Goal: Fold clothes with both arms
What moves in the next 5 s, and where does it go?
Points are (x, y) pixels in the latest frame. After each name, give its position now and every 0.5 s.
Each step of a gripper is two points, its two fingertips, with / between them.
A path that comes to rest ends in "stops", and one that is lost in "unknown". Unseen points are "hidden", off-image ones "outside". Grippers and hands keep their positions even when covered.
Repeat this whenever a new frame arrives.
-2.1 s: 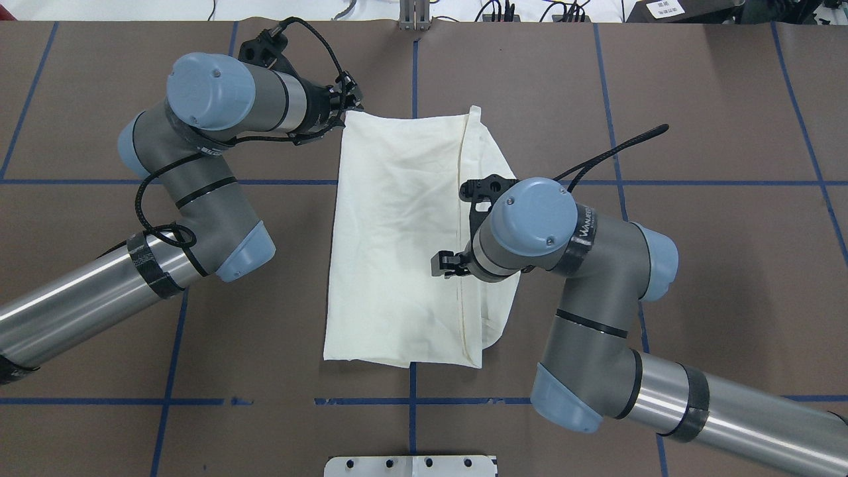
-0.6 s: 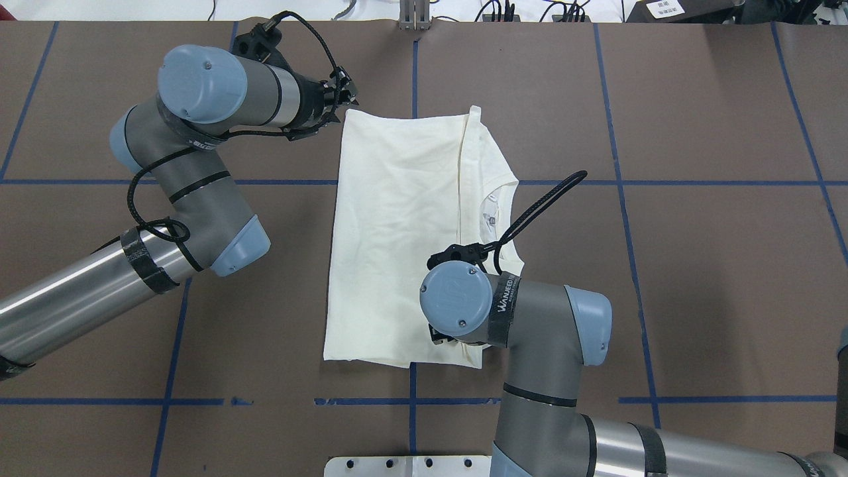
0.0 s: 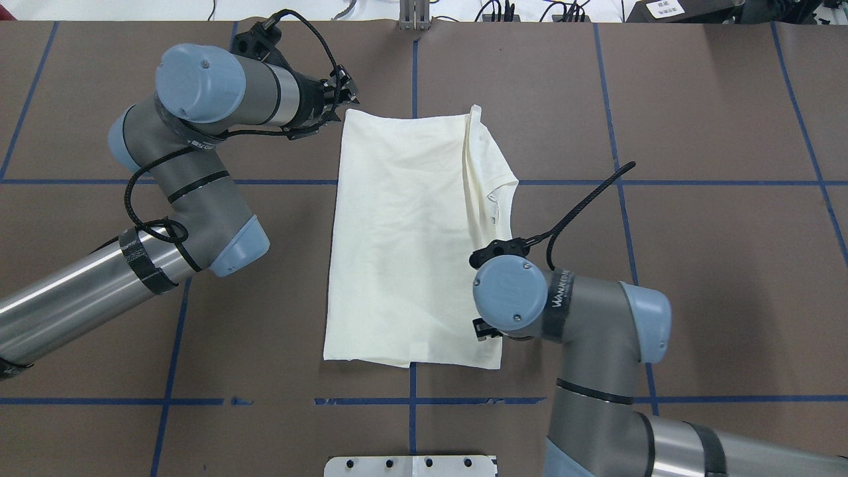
robot's left gripper: (338, 117)/(355, 101) (340, 115)/(358, 98) (341, 113)/(359, 96) (335, 116)/(352, 99) (335, 116)/(352, 99) (334, 116)/(352, 99) (335, 116)/(353, 99) (335, 117)/(352, 99) (334, 117)/(351, 99) (333, 118)/(350, 101) (332, 174)/(350, 156)
robot's right gripper: (498, 332)/(547, 318) (533, 330)/(583, 312) (499, 328)/(553, 324) (465, 314)/(512, 338) (467, 309)/(500, 336) (470, 308)/(499, 334) (478, 309)/(508, 335) (482, 314)/(509, 337) (489, 323)/(501, 333) (492, 329)/(494, 331) (490, 329)/(493, 331)

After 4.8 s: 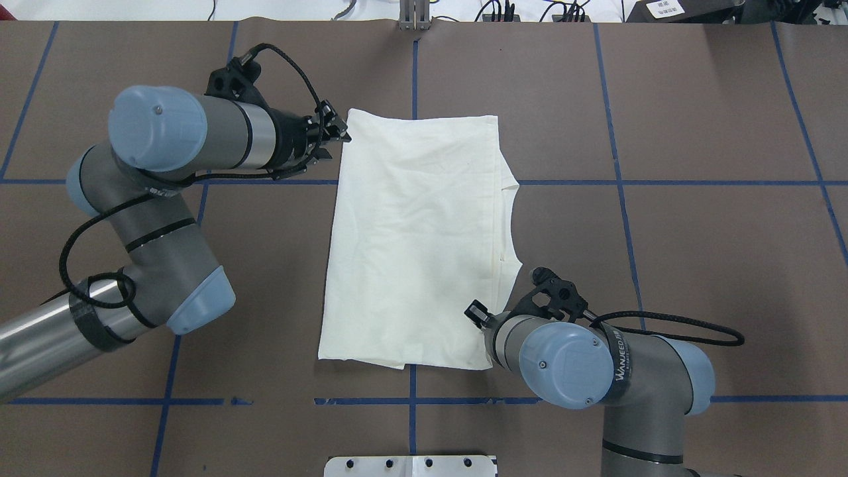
cream shirt: (419, 244) (423, 248) (423, 248) (423, 248) (423, 248) (423, 248) (423, 248) (420, 259) (416, 275) (413, 289) (412, 269)
robot's left gripper: (330, 151)/(348, 133) (326, 229)/(344, 210) (322, 304)/(346, 283) (319, 342)/(344, 321) (314, 359)/(341, 339) (323, 366)/(343, 351) (329, 370)/(343, 360) (337, 363)/(338, 362) (321, 374)/(322, 373) (338, 400)/(339, 399) (334, 316)/(334, 315)
robot's right gripper: (488, 328)/(490, 330) (495, 330)/(497, 332) (497, 328)/(499, 329) (496, 326)/(498, 328) (496, 327)/(498, 328) (495, 326)/(498, 328) (495, 326)/(497, 328) (496, 327)/(498, 328) (494, 333)/(497, 335) (488, 350)/(490, 352) (499, 300)/(502, 302)

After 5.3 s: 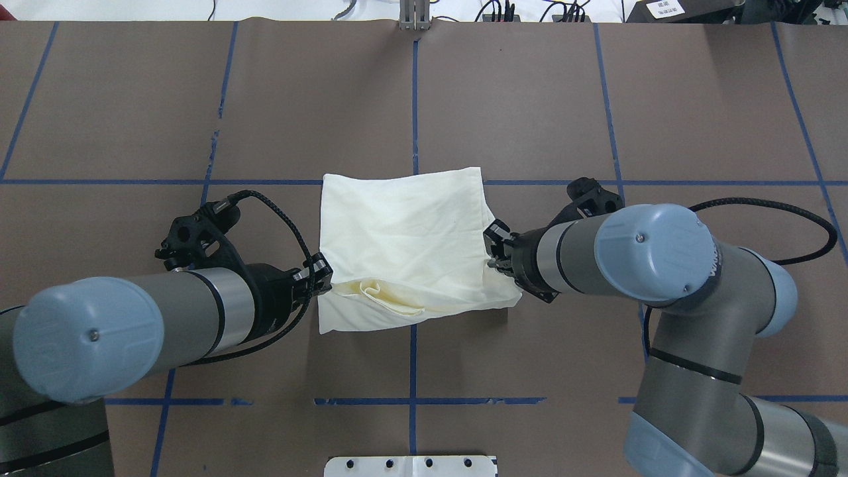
cream shirt: (412, 249) (414, 247) (415, 238) (414, 229) (411, 211) stops
robot's left gripper: (326, 284)/(327, 283) (322, 248)/(323, 247) (323, 203)/(324, 203) (325, 178)/(326, 177) (322, 149)/(328, 145) (319, 135)/(346, 116) (273, 154)/(297, 144) (75, 132)/(103, 134) outside outside outside
robot's right gripper: (494, 265)/(496, 267) (487, 231)/(489, 233) (477, 203)/(479, 205) (471, 182)/(473, 184) (471, 137)/(479, 145) (482, 92)/(518, 122) (561, 100)/(603, 121) (729, 76)/(775, 83) outside outside outside

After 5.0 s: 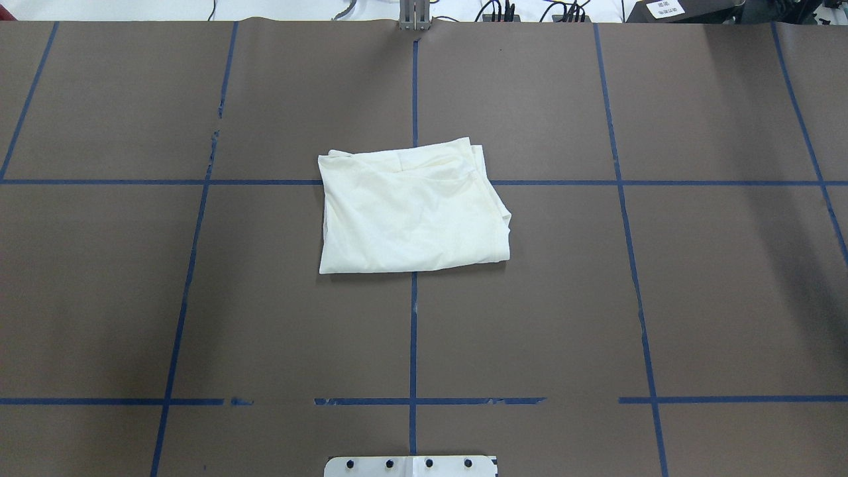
robot's right gripper: outside outside outside outside outside outside outside outside outside outside (839, 171)/outside

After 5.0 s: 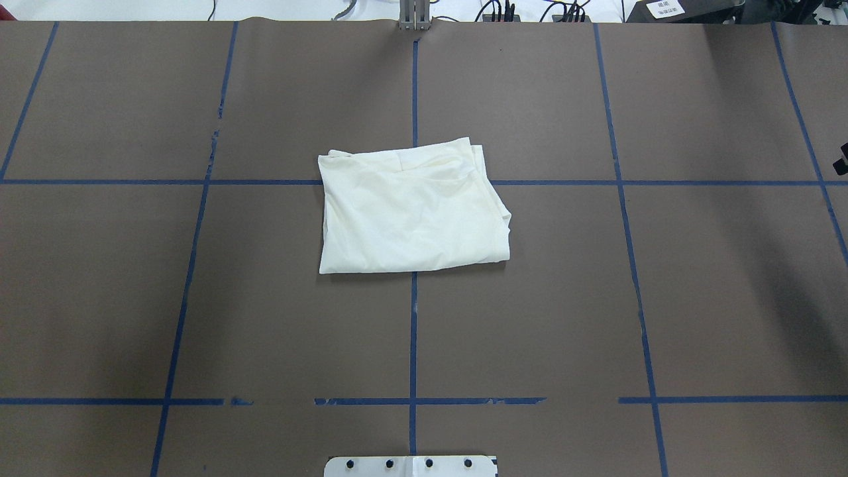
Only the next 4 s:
robot's right gripper: (840, 172)/outside (832, 171)/outside (830, 179)/outside (836, 189)/outside stops

